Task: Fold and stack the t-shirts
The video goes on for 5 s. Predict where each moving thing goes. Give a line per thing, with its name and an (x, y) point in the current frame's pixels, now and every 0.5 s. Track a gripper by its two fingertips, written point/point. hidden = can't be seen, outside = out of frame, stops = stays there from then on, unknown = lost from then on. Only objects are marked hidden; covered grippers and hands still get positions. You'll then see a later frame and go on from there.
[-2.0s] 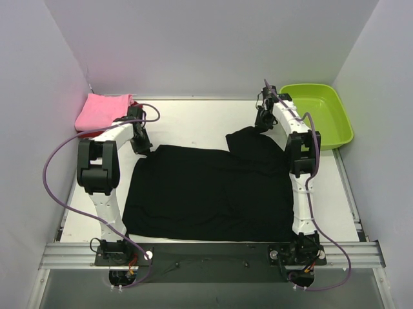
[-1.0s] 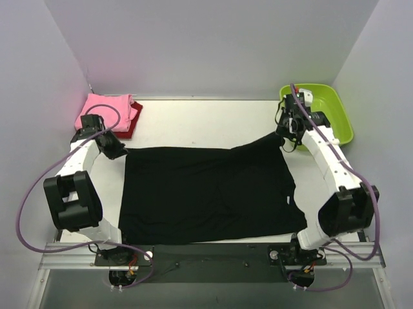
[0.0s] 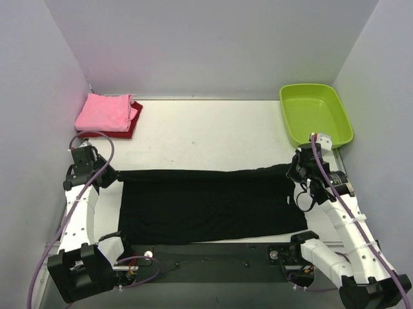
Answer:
black t-shirt: (210, 203) (211, 206) (212, 207) (212, 207) (212, 207) (212, 207) (212, 207) (212, 207) (212, 205) (211, 192) (214, 179)
left gripper: (118, 176)/(120, 174) (119, 182)/(121, 180) (123, 188)/(124, 185) (126, 188)/(129, 185) (130, 185)/(134, 182) (139, 184)/(142, 180) (138, 184)/(143, 180) (136, 185)/(142, 179) (133, 186)/(143, 177) (135, 174)/(145, 163) (137, 158)/(149, 147)
right gripper: (287, 173)/(290, 176) (287, 190)/(290, 194) (284, 206)/(288, 210) (273, 199)/(281, 202) (253, 182)/(262, 183) (243, 172)/(254, 174) (246, 171)/(256, 173) (249, 173)/(258, 175) (247, 176)/(257, 179) (246, 164)/(258, 168) (252, 150)/(266, 156)

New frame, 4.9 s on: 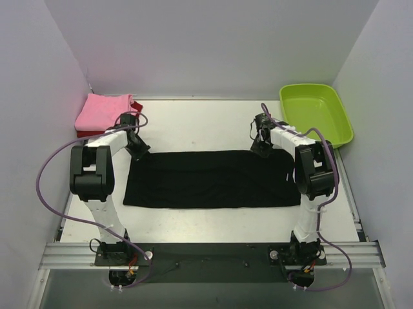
left gripper: (138, 160)/(149, 149) (130, 148)/(151, 132) (126, 156)/(148, 144) (126, 161)/(148, 150) (132, 159)/(145, 152) (133, 160)/(143, 154) (127, 169)/(142, 160) (121, 179)/(142, 165) (119, 180)/(143, 163) (121, 171)/(148, 155) (123, 166)/(151, 149)
right gripper: (252, 151)/(265, 156) (250, 143)/(268, 153) (245, 156)/(264, 162) (248, 162)/(266, 168) (249, 165)/(266, 170) (249, 167)/(266, 171) (247, 169)/(265, 173) (246, 171)/(264, 175) (233, 169)/(253, 173) (210, 163)/(230, 165) (192, 161)/(213, 162)

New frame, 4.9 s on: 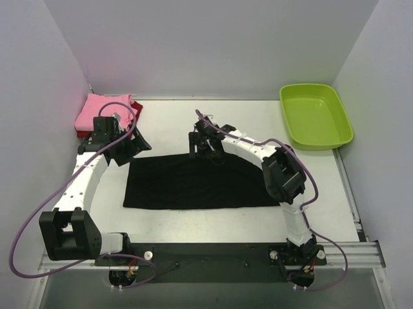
left gripper: (123, 165)/(151, 149) (123, 168)/(151, 151) (123, 172)/(150, 154) (125, 173)/(153, 154) (132, 173)/(159, 156) (132, 175)/(160, 158) stops
right gripper: (192, 158)/(213, 159) (192, 171)/(214, 170) (193, 184)/(215, 180) (210, 179)/(229, 179) (256, 153)/(272, 158) (253, 161)/(269, 165) (251, 160)/(268, 164) (247, 164)/(263, 169) (242, 168)/(259, 175) (235, 179)/(251, 187) (227, 188)/(243, 197)

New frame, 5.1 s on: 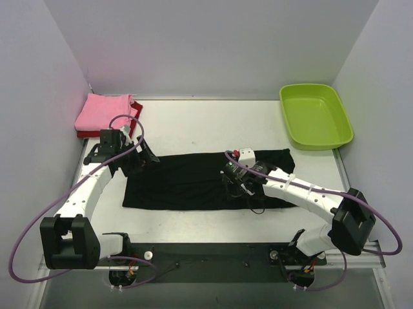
black t-shirt: (214, 181) (214, 181) (214, 181) (213, 176) (198, 168) (192, 162) (194, 161) (198, 159) (207, 157) (223, 165) (230, 168)
left gripper: (131, 176)/(159, 161) (135, 174)/(162, 159) (135, 174)/(163, 161) (135, 174)/(163, 163) (136, 178)/(162, 167) (137, 182)/(162, 170) (138, 191)/(162, 178) (149, 202)/(171, 190) (172, 208)/(191, 197) (220, 219)/(235, 214) (255, 227)/(266, 223)
right gripper: (226, 187)/(242, 196) (249, 159)/(267, 168) (246, 150)/(266, 161) (240, 140)/(259, 151) (220, 118)/(239, 130) (217, 98)/(234, 114) (225, 97)/(248, 98) (227, 109)/(259, 92) (231, 120)/(263, 102) (237, 120)/(266, 101) (242, 118)/(269, 97)

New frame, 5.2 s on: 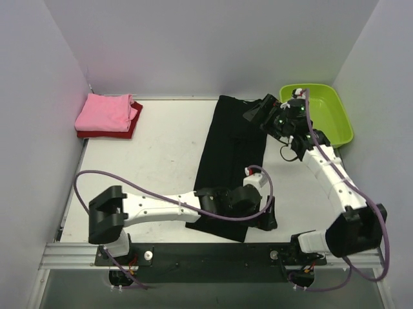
black t-shirt: (230, 169) (230, 169) (228, 168) (220, 166) (210, 164) stops
left gripper: (266, 230)/(276, 225) (205, 164)/(181, 139) (179, 164)/(158, 140) (171, 166)/(151, 142) (167, 167)/(147, 143) (170, 179)/(152, 155) (175, 202)/(159, 177) (183, 220)/(168, 194) (188, 221)/(172, 199) (187, 221)/(179, 210) (187, 222)/(182, 217)
right gripper: (243, 116)/(269, 95) (229, 126)/(245, 138) (220, 128)/(237, 141) (206, 129)/(224, 140) (194, 127)/(213, 137) (208, 141)/(222, 139) (237, 182)/(241, 153) (240, 212)/(245, 184) (241, 223)/(246, 195) (241, 225)/(247, 197) (237, 224)/(246, 198)

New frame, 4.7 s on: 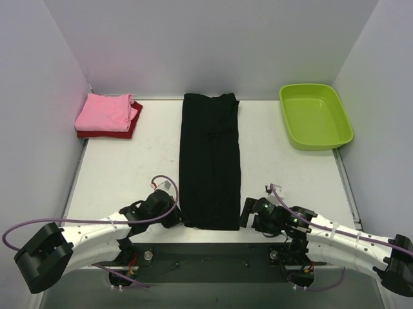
black t-shirt: (210, 164) (210, 164) (210, 164) (210, 164) (211, 168) (211, 166) (210, 157) (209, 149) (208, 145) (208, 142) (208, 140)
left gripper: (187, 221)/(182, 216) (187, 222)/(183, 218) (187, 223)/(183, 219) (186, 223)/(183, 219) (184, 231)/(182, 227) (188, 223)/(185, 219) (185, 200)/(183, 196) (184, 176)/(181, 173) (185, 157)/(182, 154) (187, 148)/(184, 145) (184, 141)/(186, 135)
right gripper: (241, 226)/(248, 198) (233, 223)/(244, 198) (227, 221)/(241, 200) (232, 225)/(239, 217) (238, 234)/(241, 230) (235, 226)/(237, 222) (237, 203)/(239, 199) (236, 179)/(238, 175) (232, 157)/(234, 154) (233, 146)/(236, 143) (232, 137)/(239, 137)

